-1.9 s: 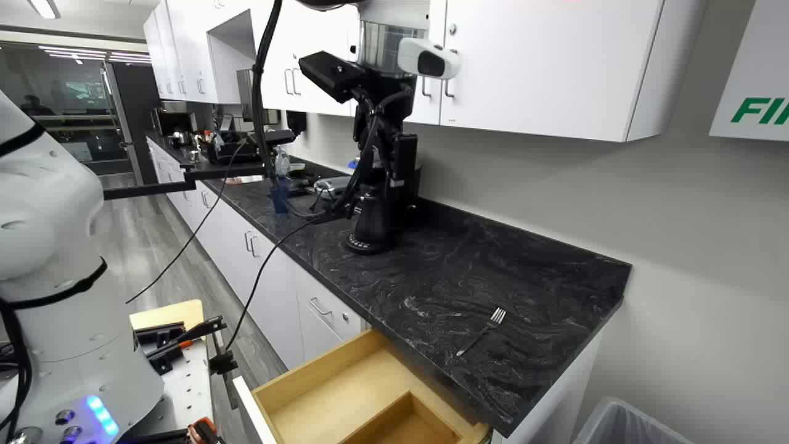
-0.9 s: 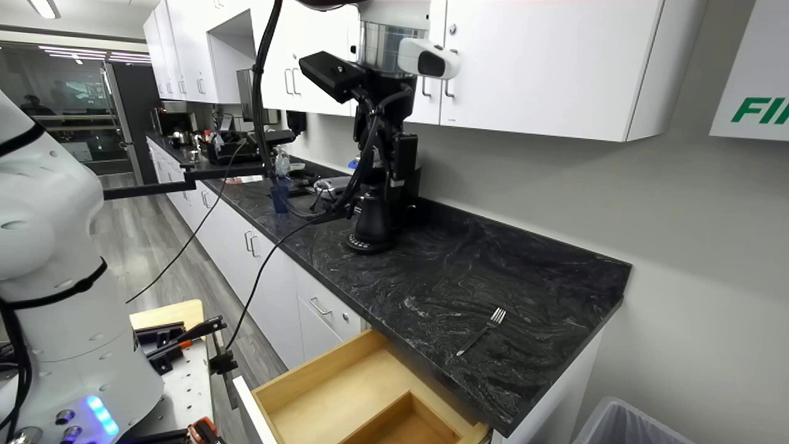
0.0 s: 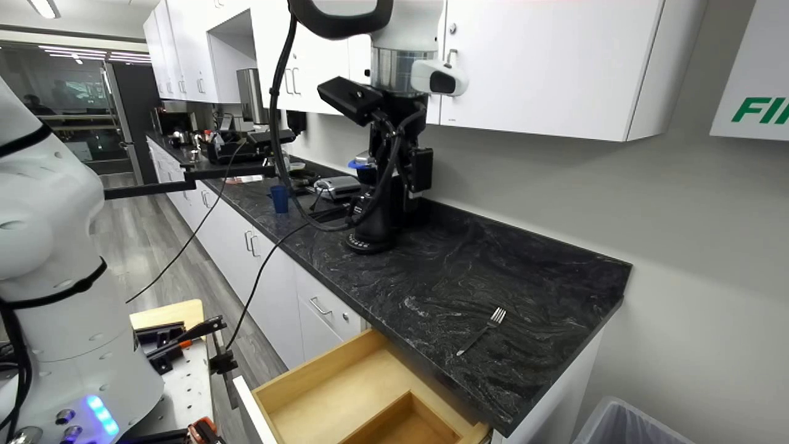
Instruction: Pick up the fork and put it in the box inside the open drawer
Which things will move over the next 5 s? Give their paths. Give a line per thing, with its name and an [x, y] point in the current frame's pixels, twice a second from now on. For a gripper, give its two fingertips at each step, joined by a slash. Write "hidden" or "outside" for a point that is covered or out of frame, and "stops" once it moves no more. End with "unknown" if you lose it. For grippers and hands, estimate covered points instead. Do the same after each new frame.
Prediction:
gripper: [411, 210]/[385, 188] [433, 231]/[403, 210] [439, 254]/[410, 232] [455, 266]/[426, 246] [457, 276]/[431, 258] [472, 282]/[447, 266] [485, 288]/[462, 270] [490, 287]/[465, 269] [511, 306]/[484, 287] [507, 323]/[479, 304] [506, 337]/[475, 318]

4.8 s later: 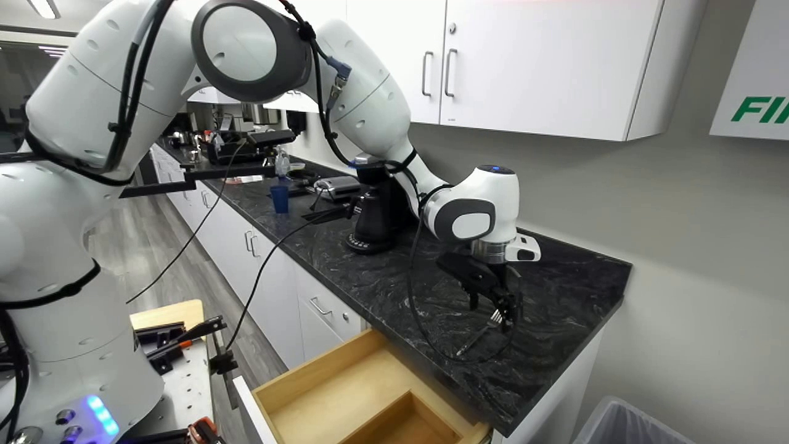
silver metal fork: [482, 332] [482, 332] [482, 332] [482, 332] [483, 332] [486, 333] [489, 333] [501, 318] [512, 313] [500, 329] [473, 349]
gripper: [506, 331]/[476, 312] [508, 341]/[476, 322] [508, 339]/[476, 322] [507, 341]/[476, 324] [503, 343]/[480, 330] [497, 337]/[489, 333] [494, 336]/[492, 335] [508, 317]/[506, 316] [526, 308]/[524, 307] [515, 332]/[513, 330] [484, 351]/[482, 350]

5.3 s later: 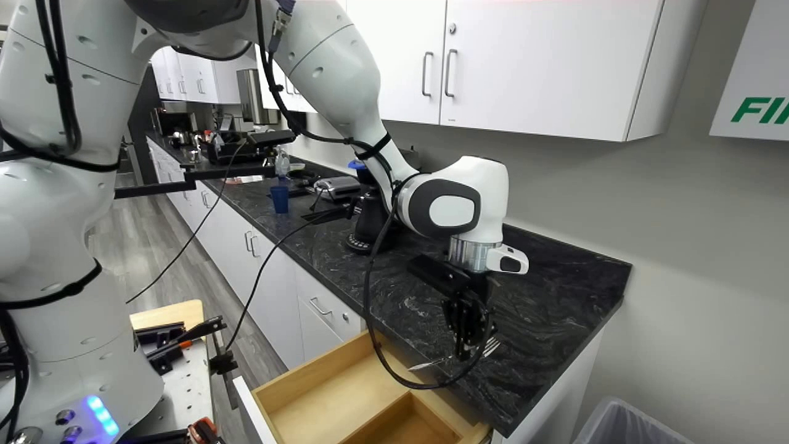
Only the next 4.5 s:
silver metal fork: [455, 356] [425, 367] [407, 385] [395, 402] [391, 417] [400, 426] [407, 434] [406, 442] hidden hidden
gripper: [465, 359]/[463, 358] [435, 372]/[433, 370] [418, 391]/[416, 388] [398, 405]/[396, 403] [392, 423]/[390, 421] [409, 429]/[407, 427] [416, 431]/[414, 428] [429, 438]/[410, 417] [442, 440]/[409, 404] [442, 440]/[409, 403]

